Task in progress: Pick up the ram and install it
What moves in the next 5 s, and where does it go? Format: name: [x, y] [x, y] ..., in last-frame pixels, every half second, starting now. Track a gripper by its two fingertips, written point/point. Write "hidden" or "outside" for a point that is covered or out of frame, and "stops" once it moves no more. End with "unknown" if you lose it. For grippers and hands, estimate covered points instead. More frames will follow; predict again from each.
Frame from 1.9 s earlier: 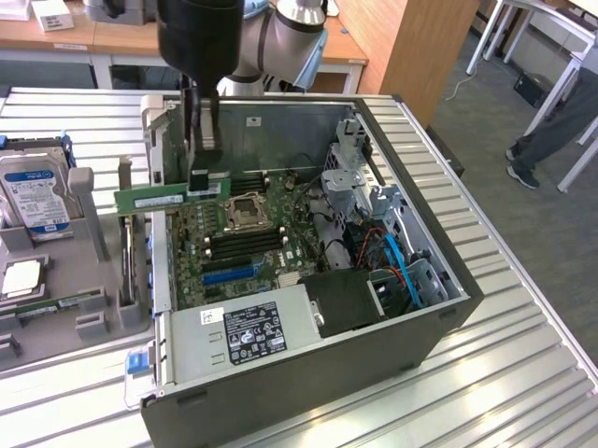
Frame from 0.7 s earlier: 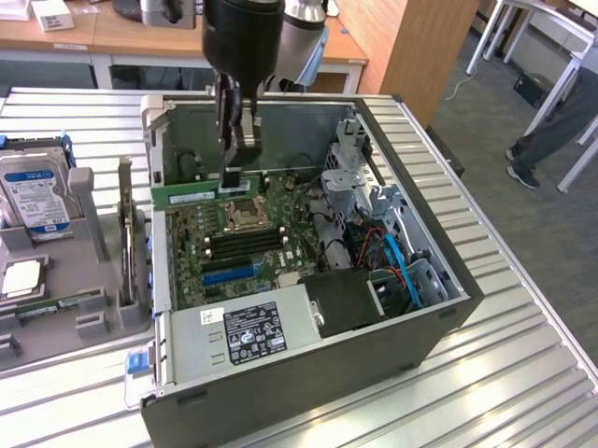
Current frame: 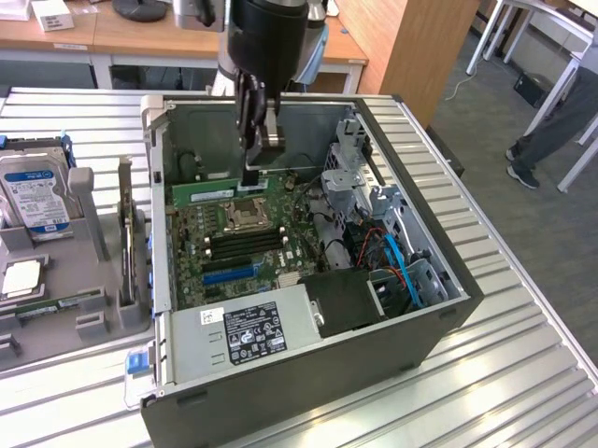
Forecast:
green RAM stick: [226, 192] [237, 191] [246, 190] [254, 188] [258, 187] [257, 185] [255, 178] [253, 171] [252, 167] [251, 163] [250, 158]
robot gripper: [249, 186]/[249, 180] [261, 185]/[261, 179] [270, 184]/[270, 178] [277, 183]/[277, 177] [282, 181]/[281, 176] [281, 180]/[280, 174] [278, 173]/[277, 168] [275, 165]/[275, 161] [274, 161]/[273, 156] [273, 156]/[272, 151] [271, 152]/[271, 147]

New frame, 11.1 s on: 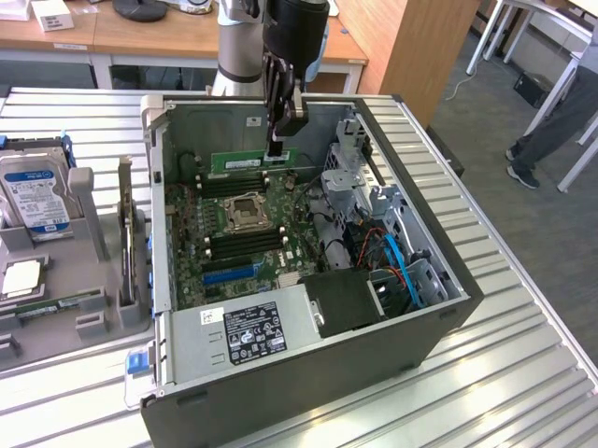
green RAM stick: [254, 161] [254, 164] [254, 167] [253, 172] [253, 176] [252, 180] [252, 185] [251, 189] [250, 193] [250, 196] [250, 198]
robot gripper: [275, 157]/[275, 152] [274, 159]/[274, 154] [274, 162]/[274, 158] [273, 167]/[273, 162] [272, 172]/[272, 167] [272, 176]/[271, 172] [271, 180]/[271, 176] [271, 184]/[271, 180] [270, 188]/[270, 183] [270, 191]/[269, 187] [269, 194]/[269, 189]

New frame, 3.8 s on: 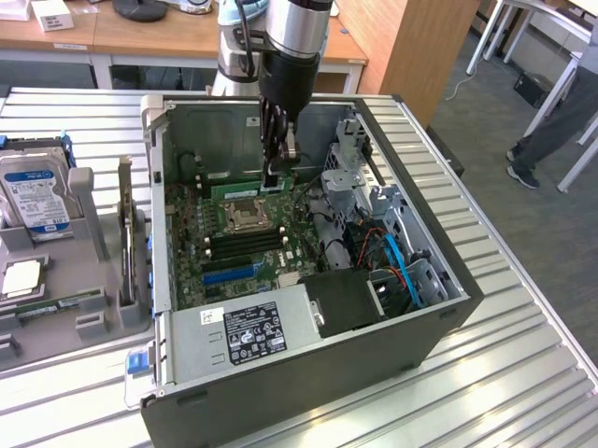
green RAM stick: [250, 191] [250, 195] [250, 197] [249, 200] [249, 203] [249, 206] [249, 209] [249, 210] [249, 210] [249, 211] [249, 215]
robot gripper: [270, 187]/[270, 182] [270, 190]/[270, 185] [270, 193]/[269, 188] [269, 195]/[269, 190] [269, 199]/[268, 194] [269, 202]/[268, 198] [268, 205]/[268, 200] [267, 206]/[267, 201] [267, 206]/[267, 202] [267, 207]/[267, 202] [267, 211]/[267, 207]

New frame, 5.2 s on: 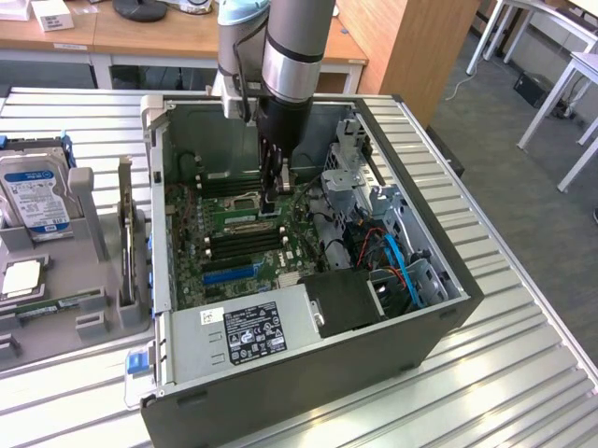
green RAM stick: [249, 217] [248, 218] [248, 219] [248, 220] [248, 222] [247, 225] [247, 228] [247, 231] stops
robot gripper: [267, 213]/[267, 208] [267, 214]/[267, 209] [267, 215]/[267, 210] [267, 216]/[267, 212] [266, 218]/[266, 214] [266, 221]/[266, 216] [266, 224]/[266, 219] [265, 227]/[265, 222] stops

